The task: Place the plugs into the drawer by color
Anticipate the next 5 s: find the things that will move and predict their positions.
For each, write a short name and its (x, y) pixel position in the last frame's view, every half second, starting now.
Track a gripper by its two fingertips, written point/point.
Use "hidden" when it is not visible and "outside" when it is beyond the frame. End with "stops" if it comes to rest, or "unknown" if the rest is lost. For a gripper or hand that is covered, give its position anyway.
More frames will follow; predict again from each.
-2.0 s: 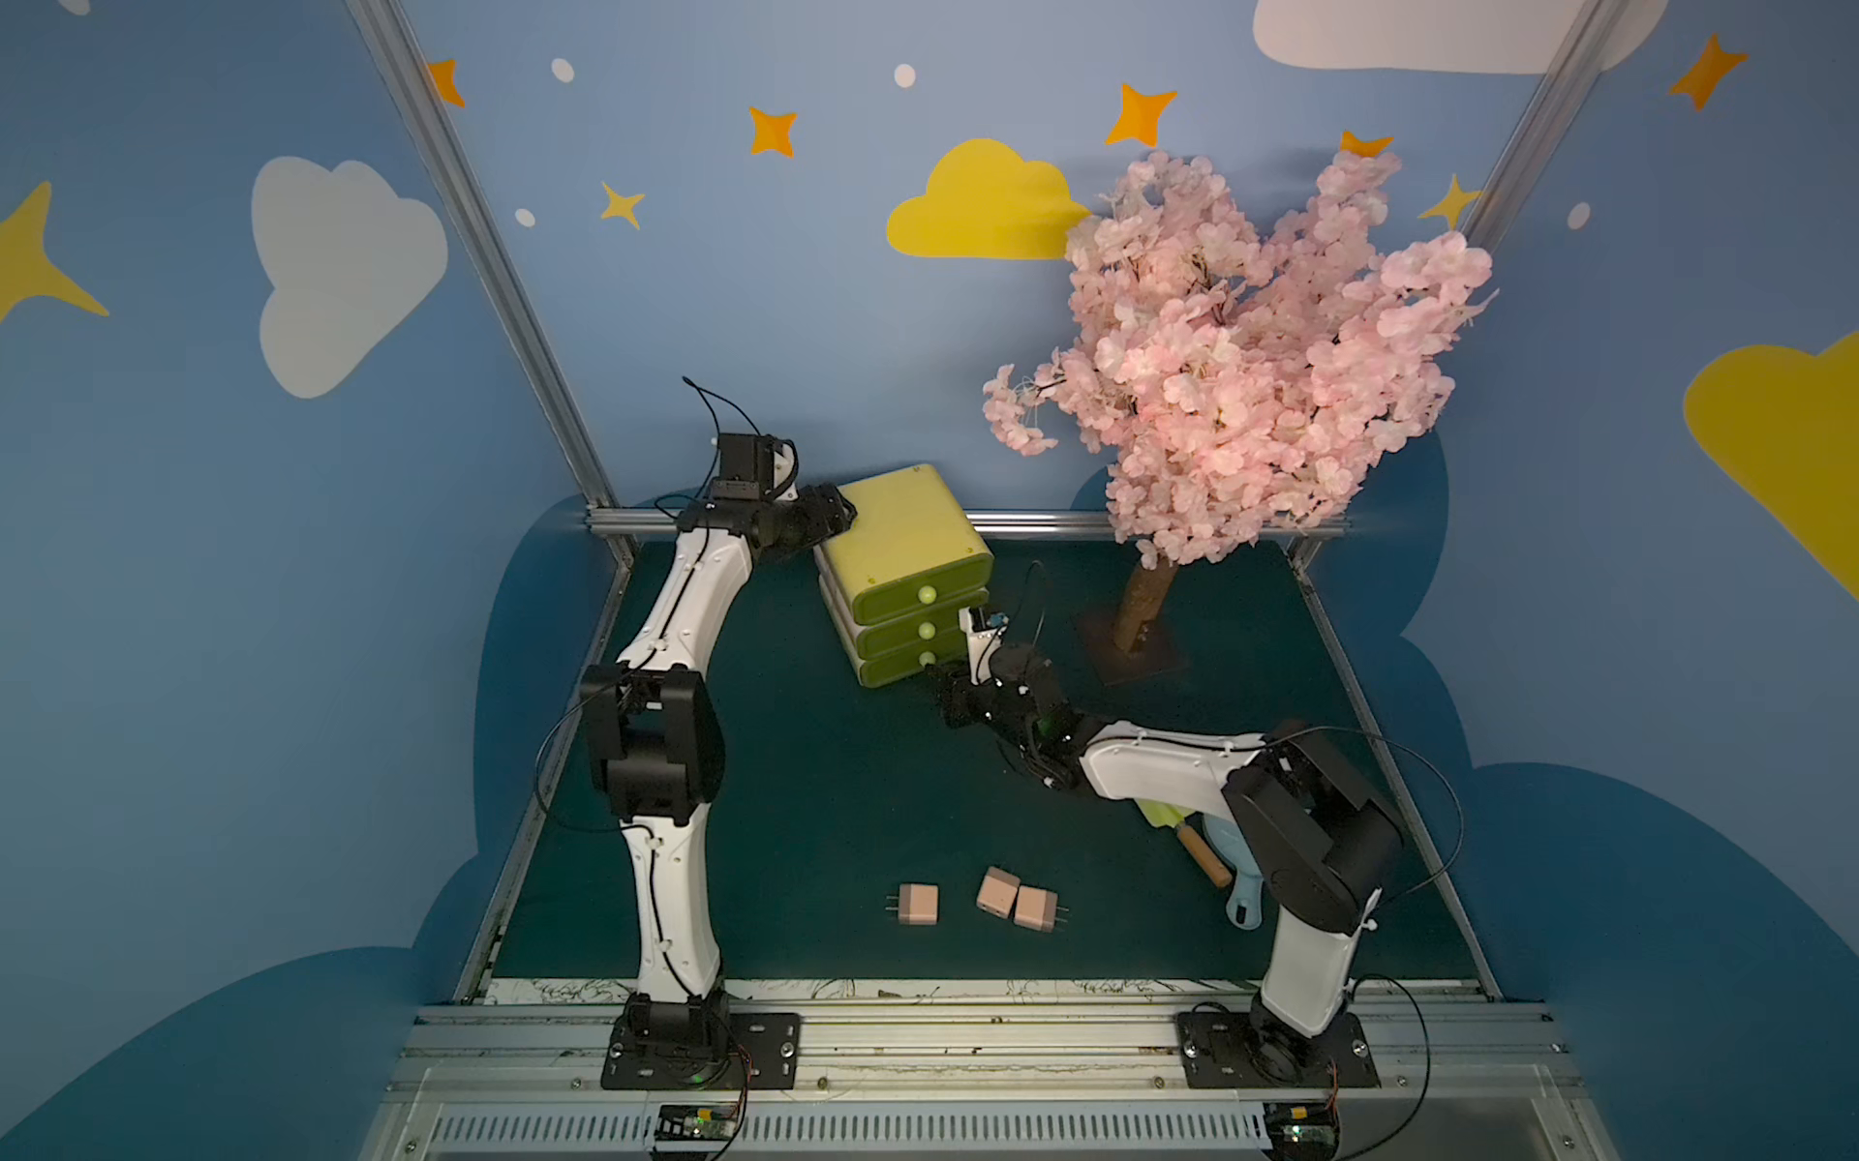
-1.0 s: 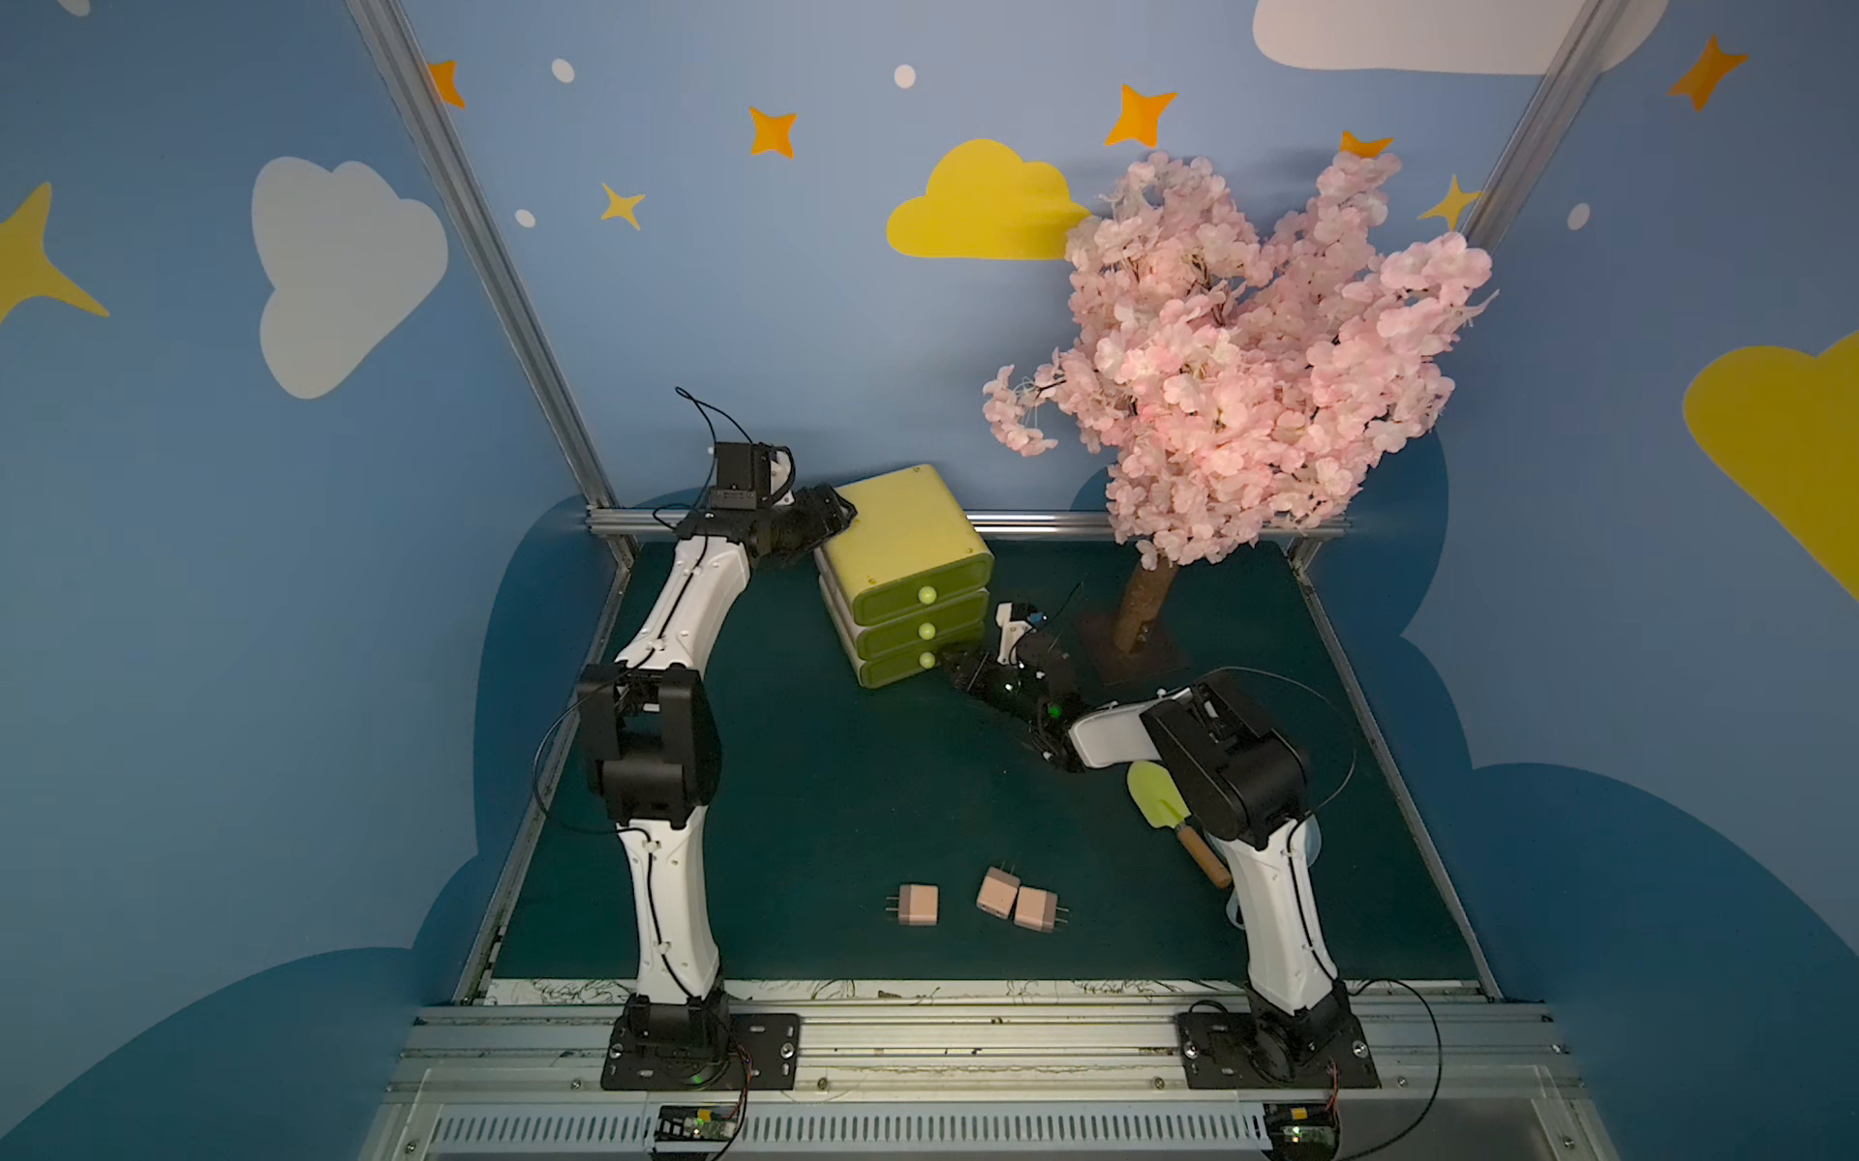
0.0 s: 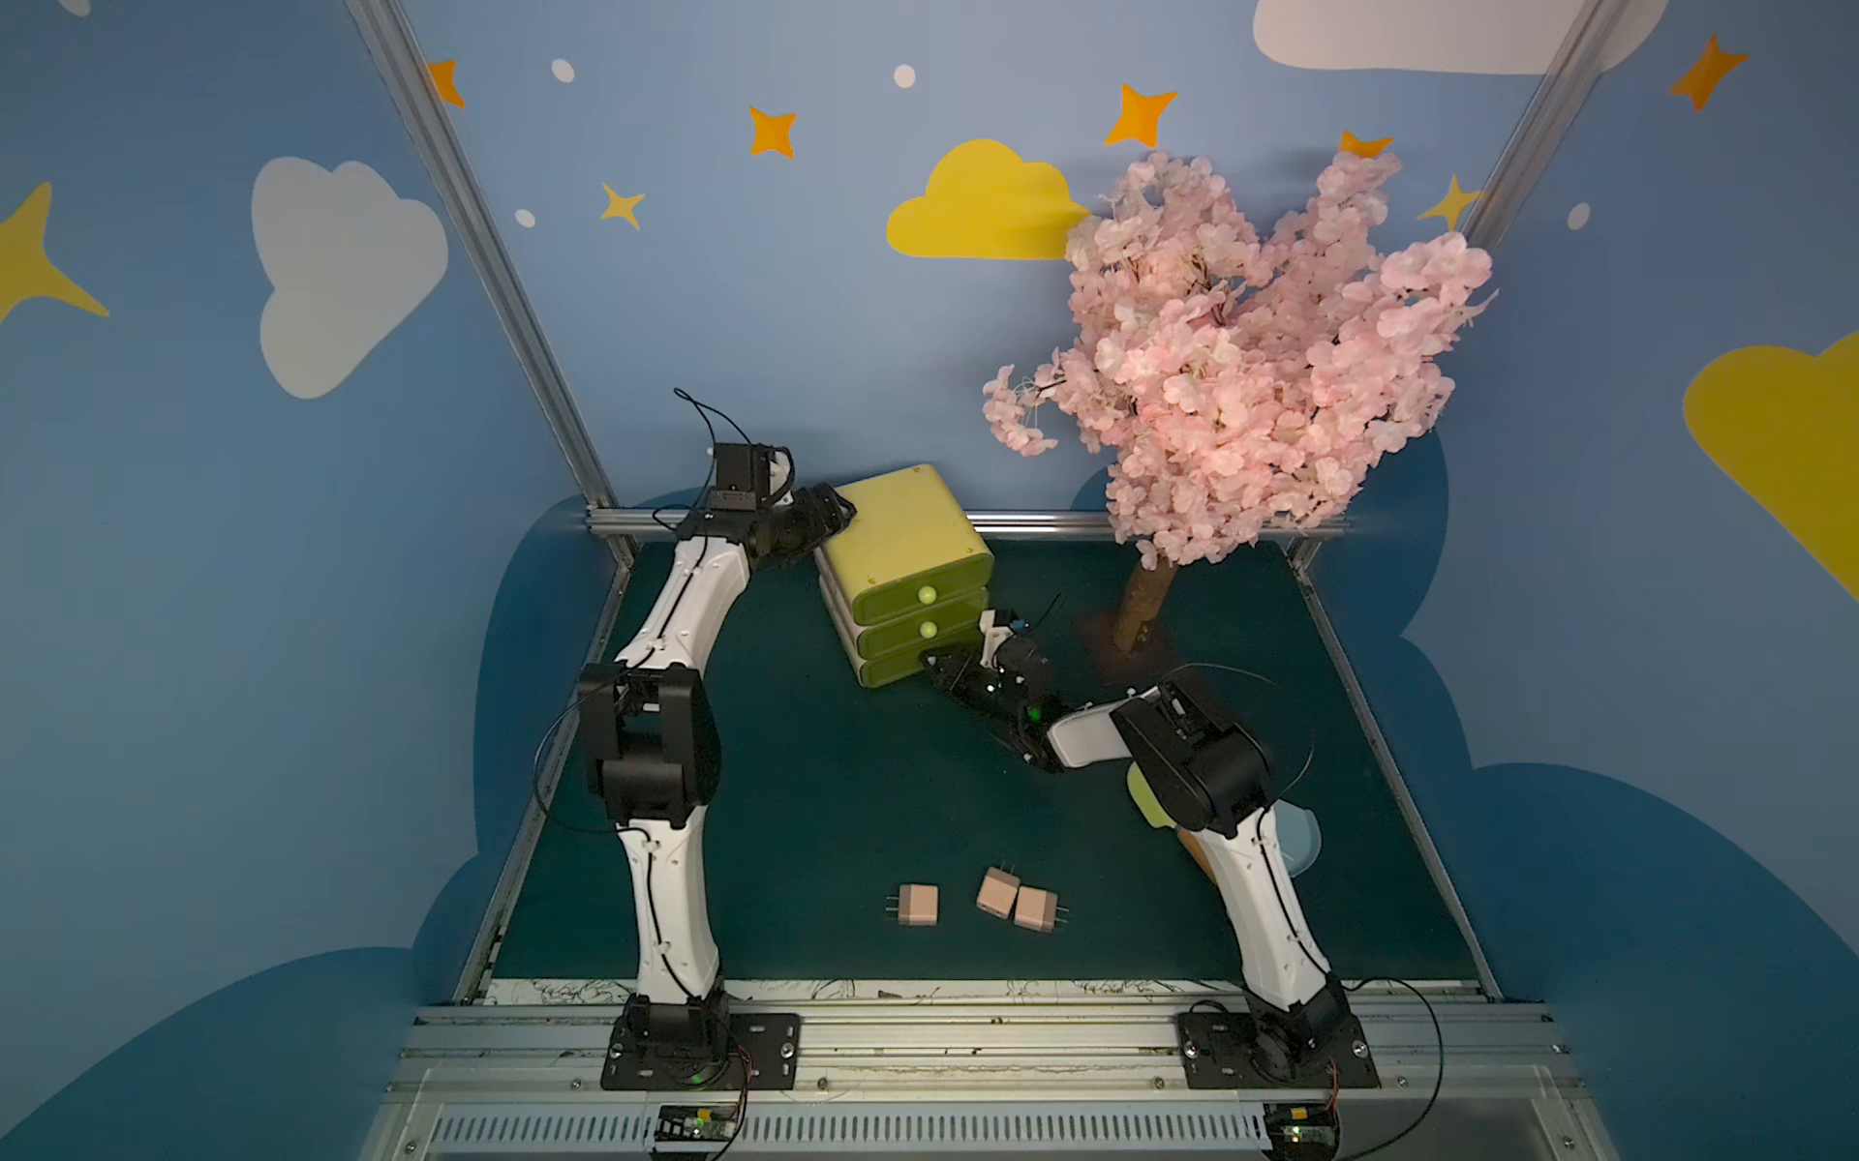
green middle drawer: (906, 595) (906, 595) (915, 610) (927, 633) (927, 633) (927, 633) (927, 633) (927, 633) (927, 632) stops
green bottom drawer: (906, 624) (906, 624) (915, 639) (932, 668) (939, 680) stops
right gripper: (921, 665)/(932, 653) (921, 665)/(929, 656) (929, 679)/(938, 670) (950, 708)/(959, 700) (958, 723)/(967, 712) (963, 736)/(974, 721) (984, 747)/(997, 725) (974, 720)/(984, 698) (951, 700)/(961, 681) (933, 692)/(944, 675) (922, 680)/(934, 664)

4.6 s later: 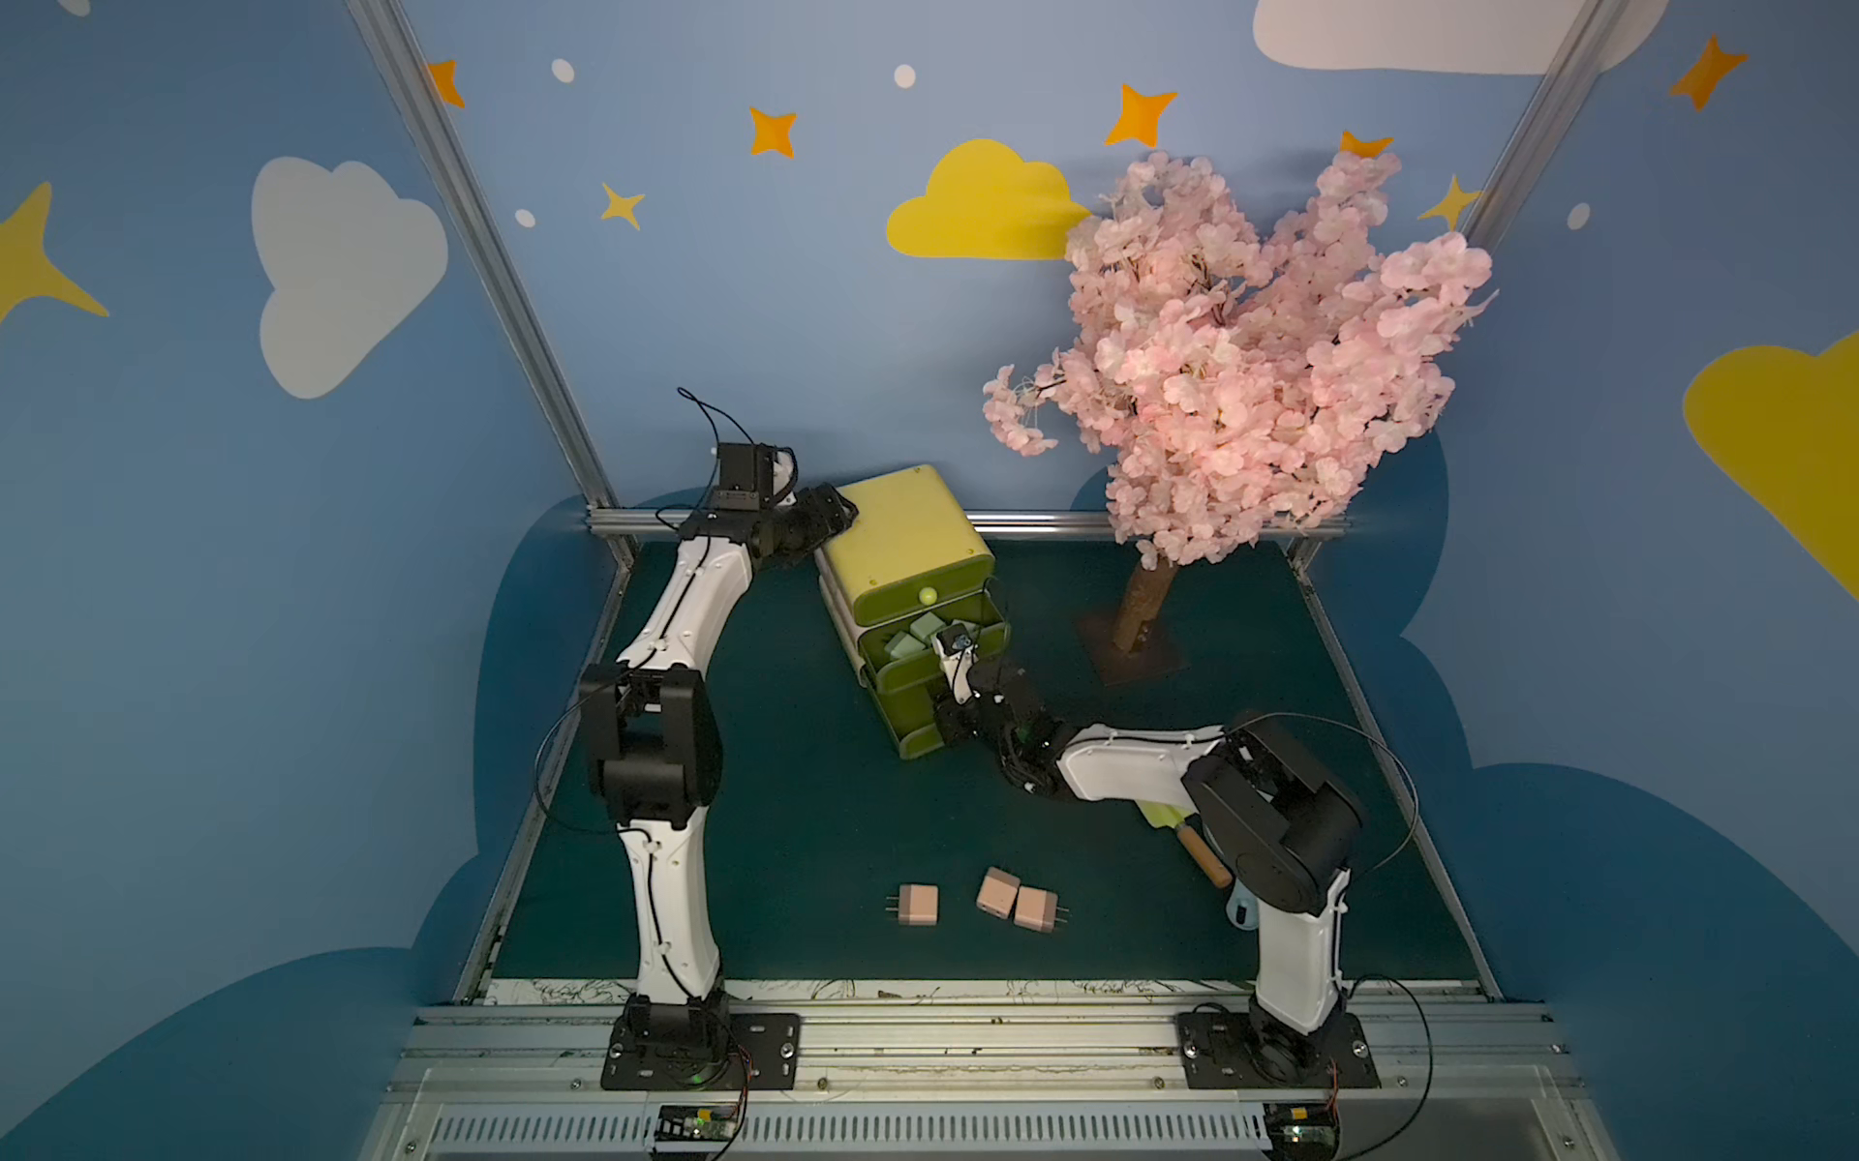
green middle drawer: (927, 630) (919, 616) (911, 603) stops
right gripper: (929, 691)/(941, 673) (921, 677)/(932, 661) (912, 664)/(923, 649) (912, 665)/(925, 650) (920, 739)/(932, 716) (918, 890)/(925, 852) (916, 925)/(919, 882) (915, 924)/(918, 885) (923, 875)/(923, 842) (930, 729)/(918, 700) (918, 717)/(906, 688)

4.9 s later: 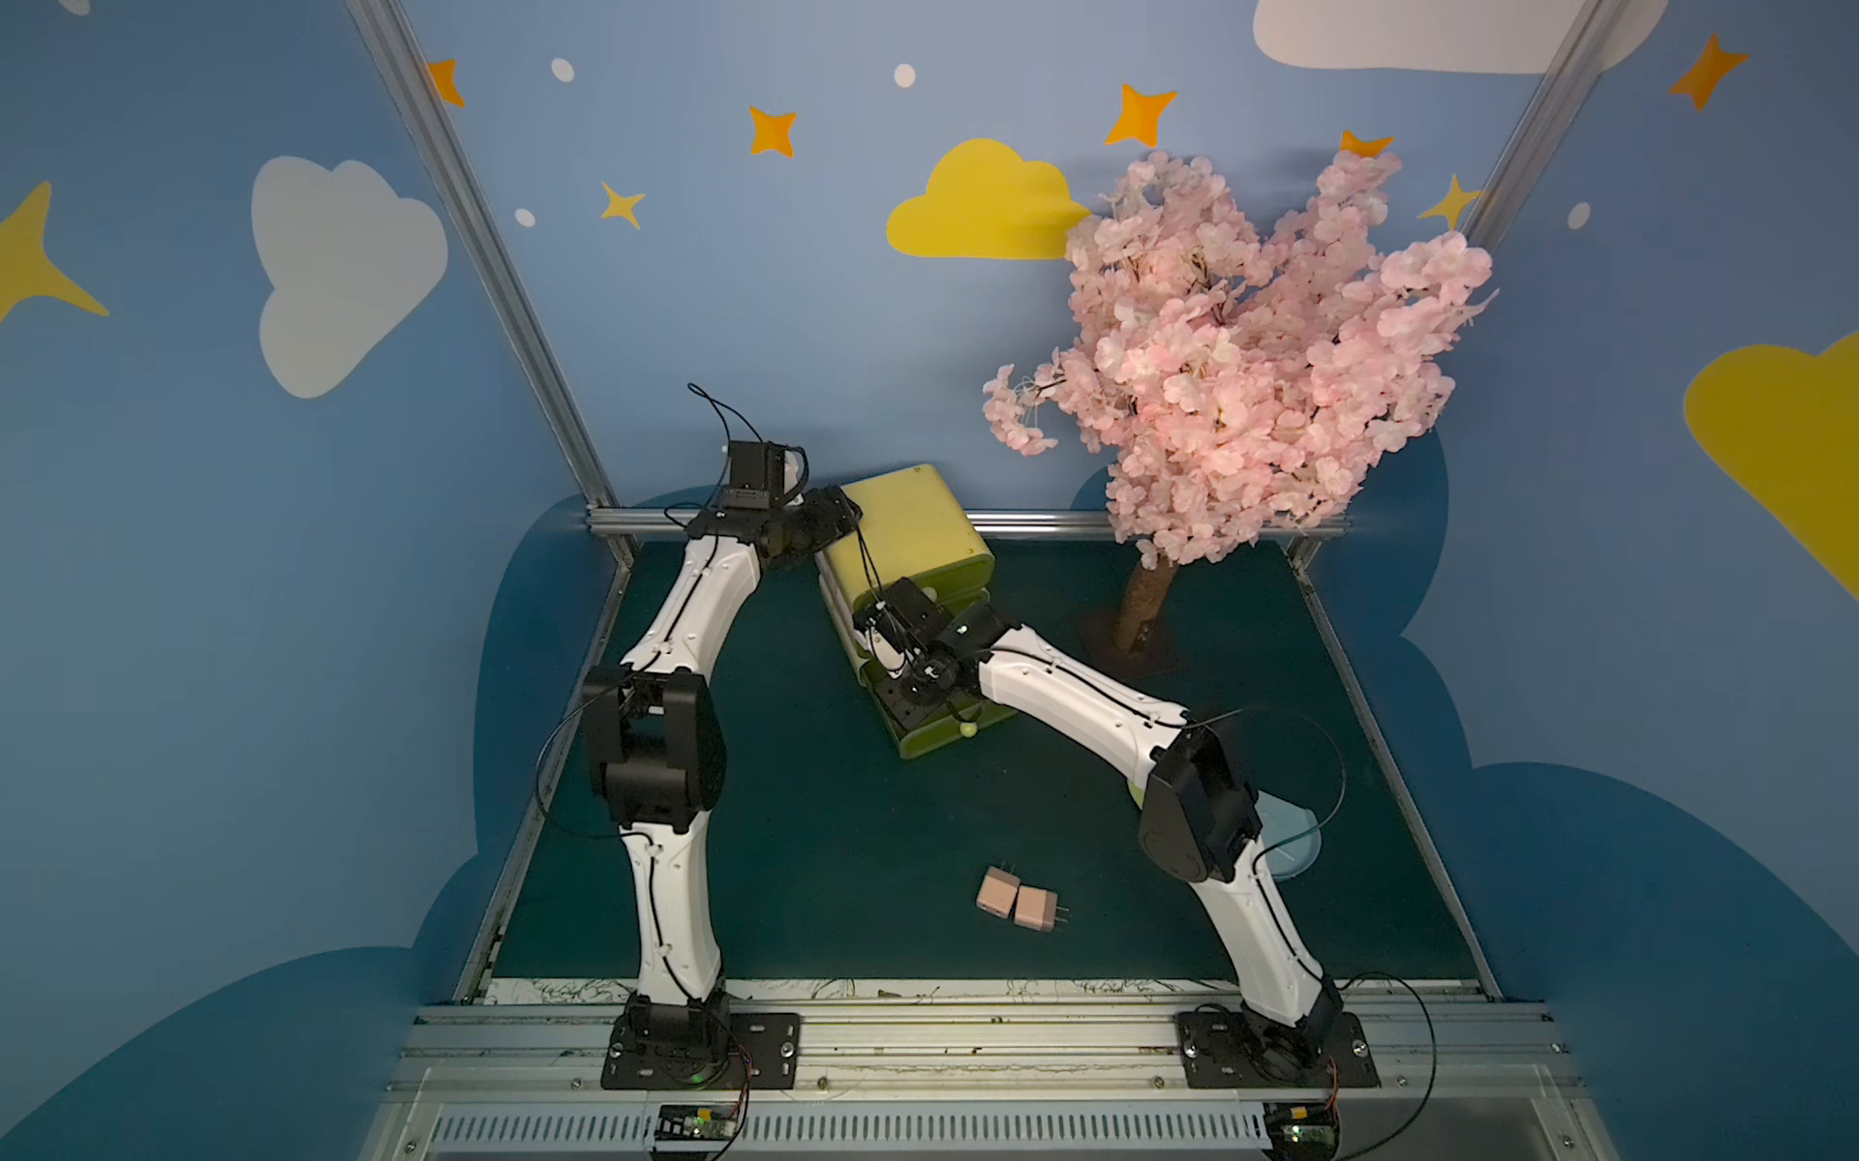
right gripper: (918, 717)/(906, 688) (919, 719)/(907, 690) (920, 721)/(908, 692) (921, 723)/(909, 693) (924, 722)/(910, 688) (945, 760)/(940, 729) (982, 868)/(999, 837) (985, 906)/(1008, 874) (985, 908)/(1007, 877) (983, 901)/(1005, 874) (972, 877)/(1003, 863)

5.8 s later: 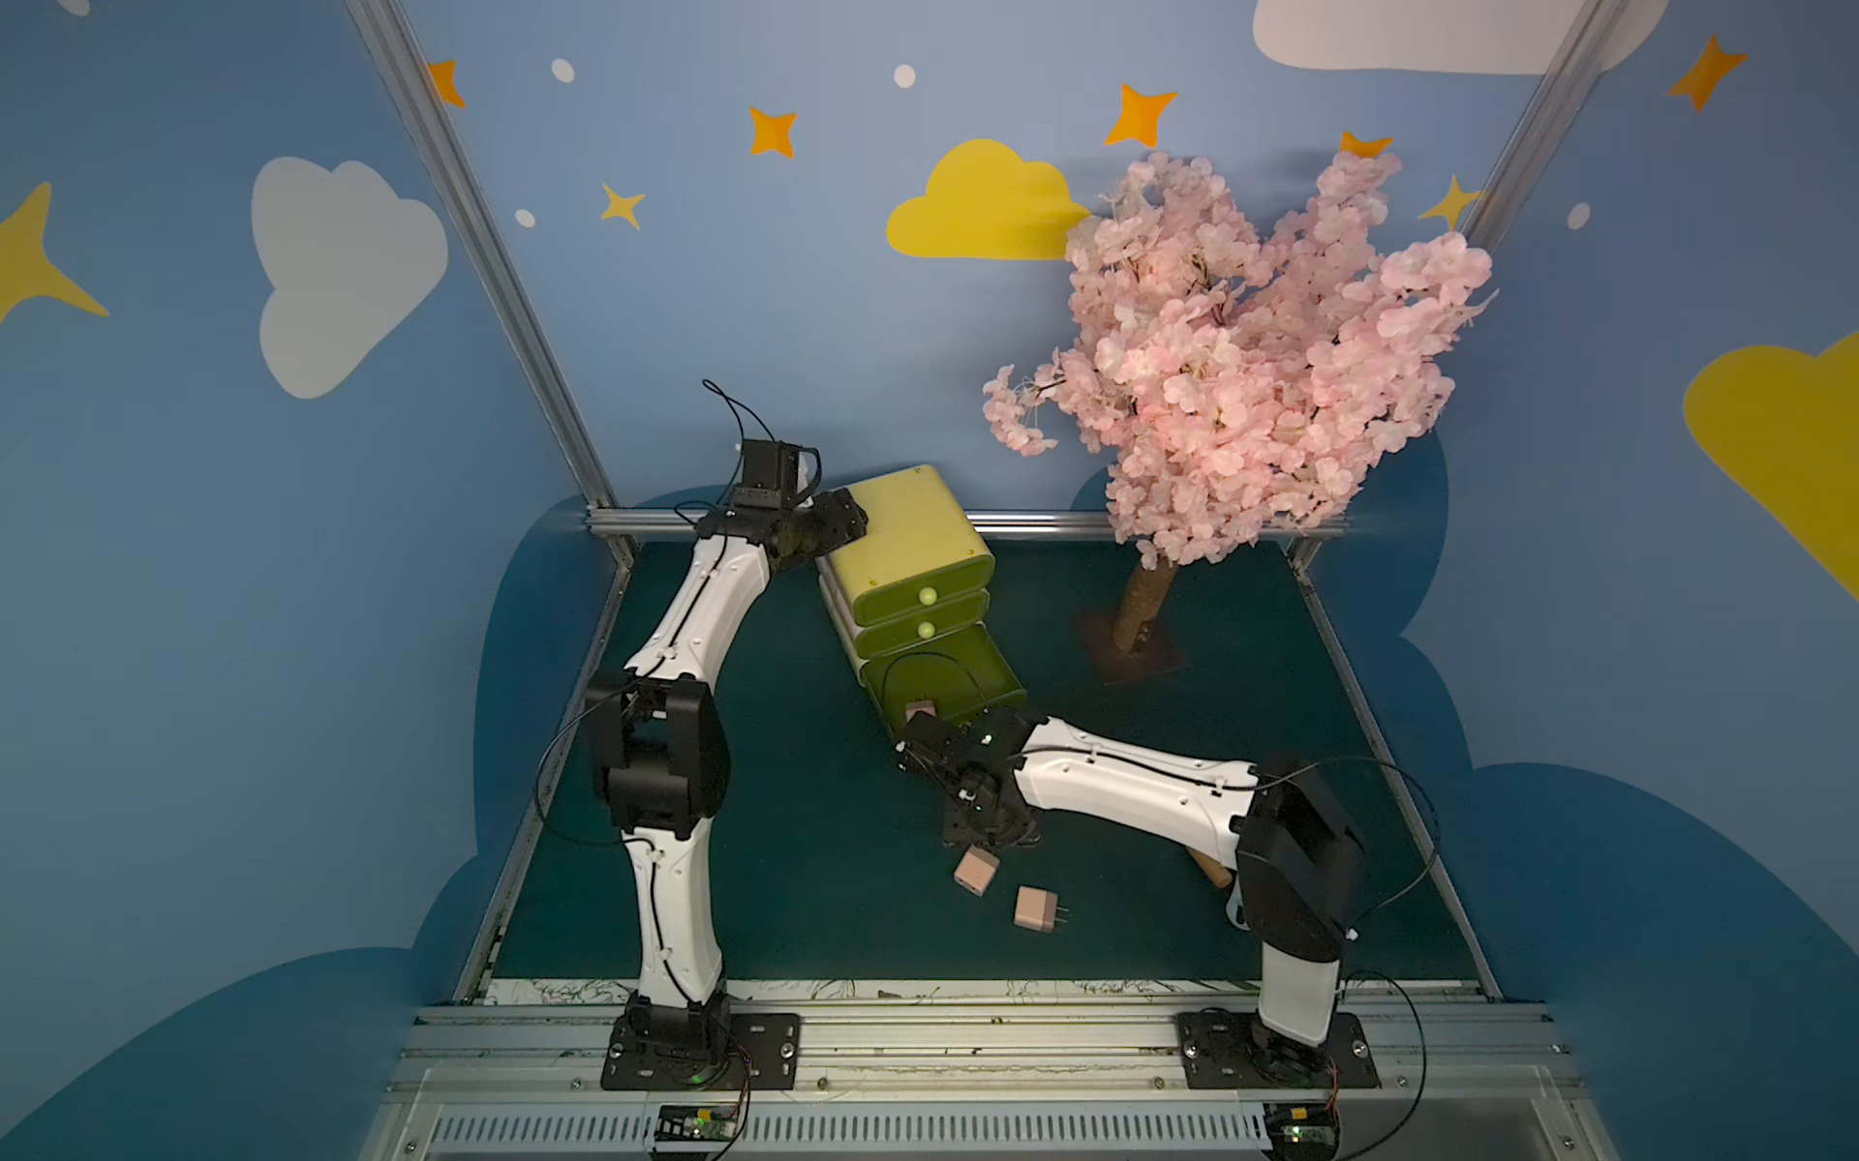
pink plug: (976, 871) (976, 872) (978, 872) hidden hidden hidden hidden hidden (979, 694) hidden (979, 694)
right gripper: (956, 839)/(999, 845) (952, 859)/(998, 867) (958, 868)/(999, 875) (959, 829)/(996, 830) (954, 764)/(990, 758) (950, 700)/(985, 685) (950, 708)/(985, 694) (956, 702)/(990, 688) (950, 697)/(990, 679) (1000, 842)/(1030, 814) (1030, 926)/(1050, 891)

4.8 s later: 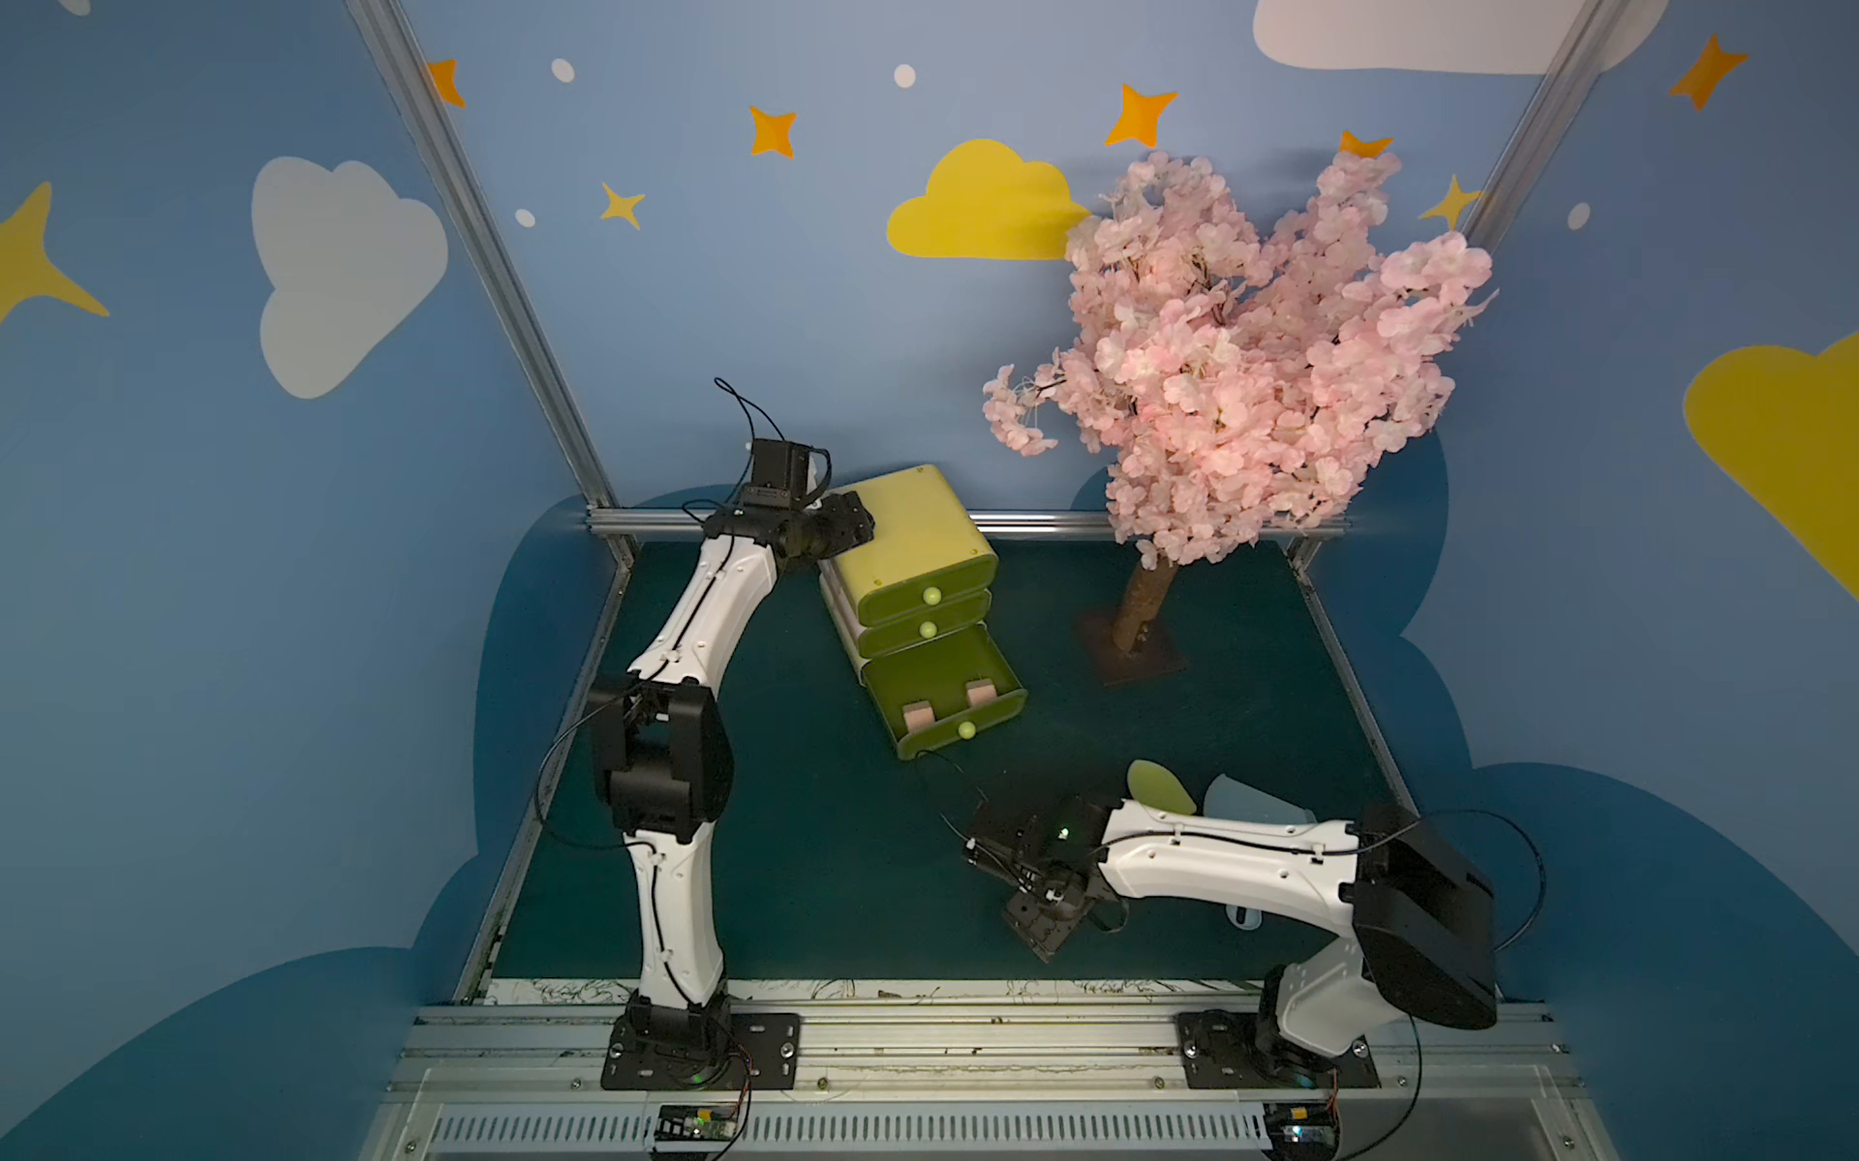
right gripper: (1031, 926)/(1054, 891) (1028, 926)/(1043, 891) (1023, 907)/(1038, 874) (999, 765)/(998, 735) (982, 683)/(970, 654) (975, 678)/(964, 649) (970, 674)/(959, 643) (975, 675)/(964, 641) (998, 729)/(995, 706) (990, 763)/(993, 747) (963, 745)/(966, 733)

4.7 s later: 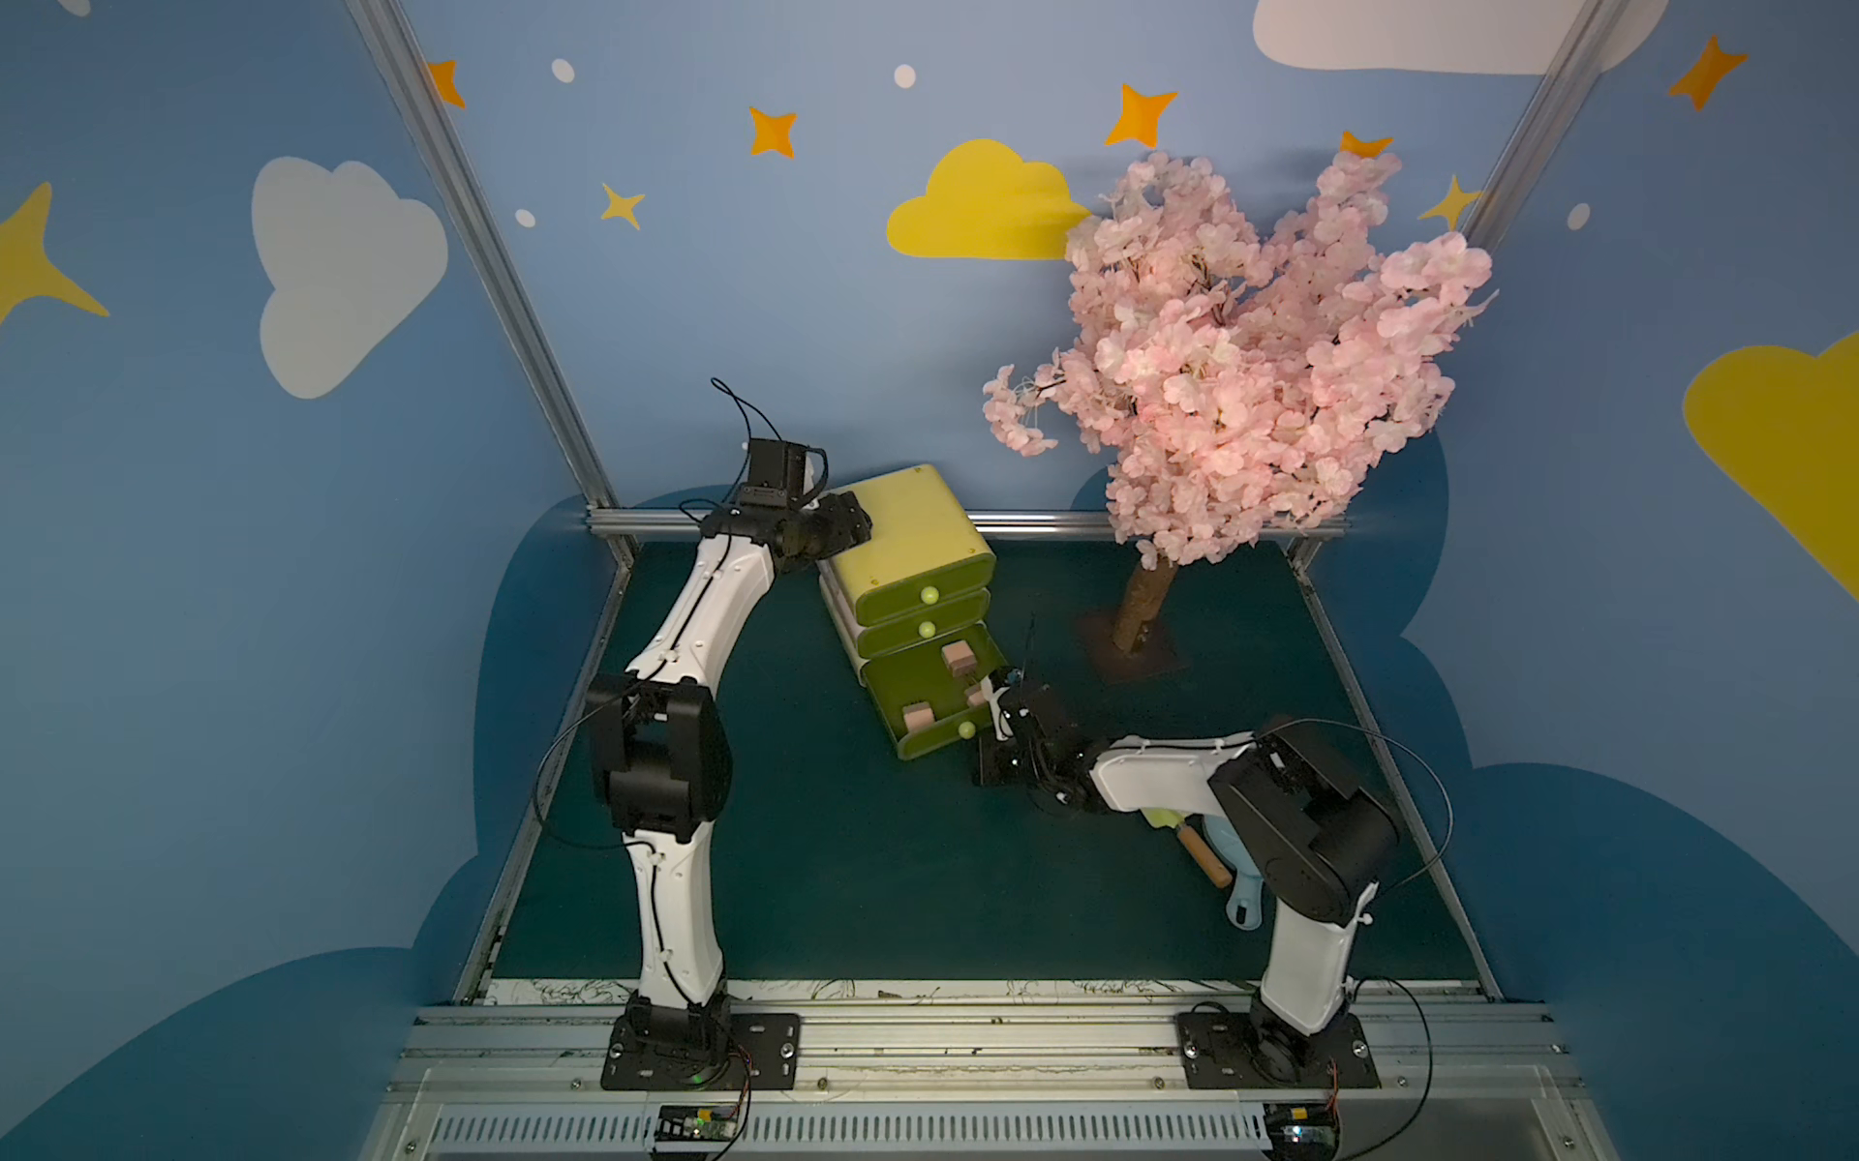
green bottom drawer: (944, 691) (928, 676) (922, 658) (914, 641) (908, 628) stops
pink plug: (918, 714) (905, 700) (899, 684) (892, 670) hidden hidden hidden hidden hidden hidden hidden
right gripper: (976, 760)/(979, 746) (954, 735)/(957, 723) (932, 711)/(938, 699) (918, 694)/(924, 683) (905, 683)/(910, 672) (905, 679)/(911, 668) (946, 670)/(951, 658) (983, 581)/(986, 567) (962, 550)/(965, 538) (953, 558)/(956, 547) (950, 580)/(953, 569)

